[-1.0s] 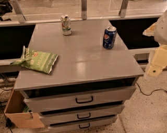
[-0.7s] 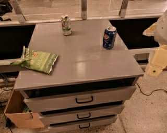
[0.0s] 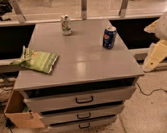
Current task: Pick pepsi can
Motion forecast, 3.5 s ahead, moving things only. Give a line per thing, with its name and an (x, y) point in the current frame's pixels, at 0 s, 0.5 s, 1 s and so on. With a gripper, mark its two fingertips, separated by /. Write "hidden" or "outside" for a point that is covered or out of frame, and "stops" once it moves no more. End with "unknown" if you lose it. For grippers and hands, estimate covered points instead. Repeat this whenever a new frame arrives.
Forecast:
robot gripper: (145, 69)/(144, 30) (141, 60)/(144, 27) (137, 54)/(145, 24) (129, 51)/(139, 24) (118, 49)/(128, 26) (112, 46)/(121, 28) (105, 43)/(114, 30) (100, 41)/(109, 31)

